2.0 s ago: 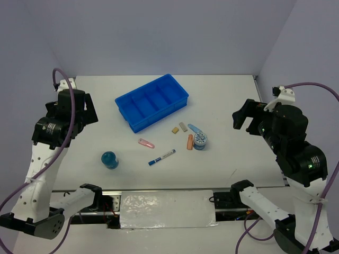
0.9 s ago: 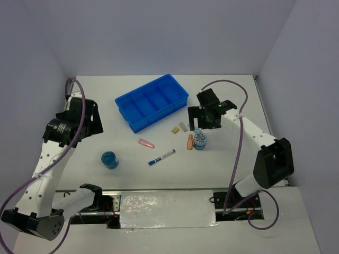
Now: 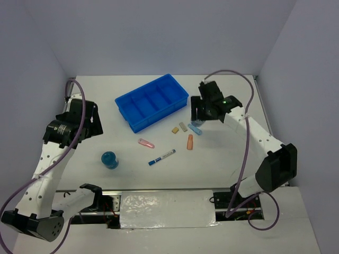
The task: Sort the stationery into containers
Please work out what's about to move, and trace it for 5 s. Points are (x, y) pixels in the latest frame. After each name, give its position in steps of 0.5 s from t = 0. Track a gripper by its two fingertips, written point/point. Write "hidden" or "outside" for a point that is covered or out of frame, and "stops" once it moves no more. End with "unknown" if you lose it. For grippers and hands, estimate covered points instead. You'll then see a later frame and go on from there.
blue jar with patterned lid: (198, 118) (169, 79) (169, 86) (171, 90) stops
blue jar with white label: (110, 160) (110, 160) (110, 160) (110, 160) (110, 160) (110, 160) (117, 158) (150, 108) (153, 112) (153, 116) (174, 88)
robot's left gripper: (73, 134)/(95, 129) (83, 135)/(104, 129) (80, 140)/(102, 135) (84, 140)/(104, 135) (96, 161)/(115, 155) (103, 163)/(120, 156) (112, 161)/(125, 155) (149, 111)/(148, 108) (152, 116)/(148, 115) (151, 119)/(149, 118) (112, 115)/(125, 105)
robot's right gripper: (192, 118)/(206, 117) (161, 76)/(173, 75) (164, 85)/(175, 83) (162, 83)/(176, 81) (164, 80)/(180, 78) (163, 110)/(178, 106) (171, 106)/(187, 102) (170, 110)/(176, 112) (161, 108)/(164, 112) (154, 111)/(158, 114) (173, 85)/(182, 90)

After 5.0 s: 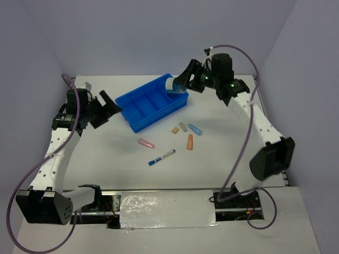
blue jar with white label: (176, 86) (181, 89) (181, 95) (177, 97) (176, 98) (175, 98) (175, 98) (175, 98) (175, 98) (175, 98) hidden
grey eraser: (183, 126) (183, 126) (183, 126) (183, 126) (183, 126) (183, 126) (183, 126) (178, 118) (161, 88) (157, 95) (157, 95)
robot's left gripper: (109, 119)/(122, 109) (94, 140)/(112, 132) (95, 143)/(113, 136) (95, 143)/(113, 136) (95, 147)/(113, 141) (96, 151)/(113, 145) (97, 151)/(115, 146) (97, 151)/(115, 146) (98, 151)/(115, 145) (97, 154)/(115, 148) (98, 156)/(115, 150)
robot's right gripper: (174, 82)/(183, 86) (175, 85)/(186, 86) (174, 91)/(189, 92) (183, 103)/(197, 101) (179, 125)/(188, 123) (179, 128)/(185, 126) (181, 126)/(186, 125) (177, 120)/(180, 119) (157, 81)/(162, 80) (164, 105)/(174, 103) (169, 126)/(180, 123)

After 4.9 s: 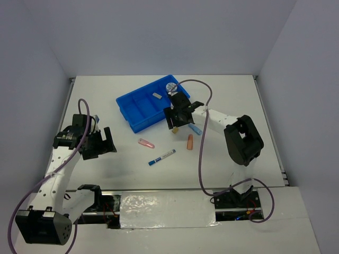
yellow eraser: (175, 130) (175, 130) hidden hidden (160, 101) (161, 103) stops
pink highlighter: (146, 143) (146, 143) (146, 143) (146, 143) (146, 143) (146, 143) (146, 143) (146, 144) (147, 145) (158, 120) (148, 98)
robot's left gripper: (98, 156)/(115, 150) (97, 156)/(115, 150) (98, 155)/(115, 150) (98, 155)/(116, 149) (98, 155)/(116, 149) (102, 154)/(119, 147) (128, 149)/(143, 139) (138, 148)/(148, 139) (147, 148)/(150, 145) (162, 117)/(166, 114) (146, 100)/(150, 98)
robot's right gripper: (169, 127)/(180, 124) (170, 129)/(177, 127) (171, 131)/(179, 129) (171, 125)/(176, 123) (155, 91)/(165, 88) (168, 106)/(182, 103) (183, 122)/(197, 120) (186, 128)/(200, 125) (186, 126)/(200, 122) (185, 126)/(199, 122) (187, 132)/(201, 128)

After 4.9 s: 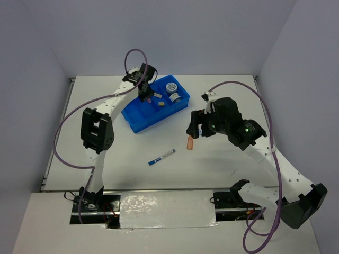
pink highlighter: (147, 96) (151, 106) stops
orange highlighter: (190, 142) (190, 142) (190, 141) (184, 134) (158, 107) (145, 109) (146, 112) stops
light blue highlighter: (195, 129) hidden hidden (195, 129) (195, 129) (195, 129) (195, 129) (195, 129) (194, 128) (165, 105) (149, 110)
robot's left gripper: (146, 100)/(150, 97) (141, 102)/(154, 94) (130, 103)/(147, 94) (121, 132)/(138, 126) (116, 127)/(135, 122) (107, 125)/(126, 121) (107, 126)/(126, 123) (112, 131)/(130, 128) (112, 137)/(130, 134) (111, 136)/(129, 133) (107, 135)/(126, 135)
robot's right gripper: (187, 131)/(201, 127) (188, 145)/(202, 143) (187, 147)/(197, 146) (187, 141)/(191, 141) (151, 98)/(156, 96) (141, 103)/(153, 100) (183, 104)/(195, 101) (192, 136)/(203, 132) (195, 132)/(199, 131) (158, 101)/(163, 99) (147, 106)/(160, 105)

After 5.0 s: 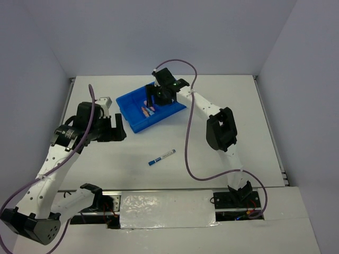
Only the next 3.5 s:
blue and white marker: (162, 157) (162, 157) (161, 156) (164, 139) (148, 110) (133, 102) (129, 115) (129, 116)
robot's left gripper: (107, 135)/(126, 135) (142, 139)/(158, 145) (157, 149)/(166, 156) (163, 156)/(165, 157) (134, 89)/(136, 88) (134, 103)/(136, 101) (124, 98)/(136, 88) (78, 96)/(99, 87)
robot's right gripper: (147, 106)/(160, 105) (182, 88)/(196, 89) (196, 114)/(211, 113) (198, 109)/(214, 107) (194, 109)/(209, 106) (193, 108)/(207, 106) (193, 104)/(208, 101) (218, 105)/(239, 105)

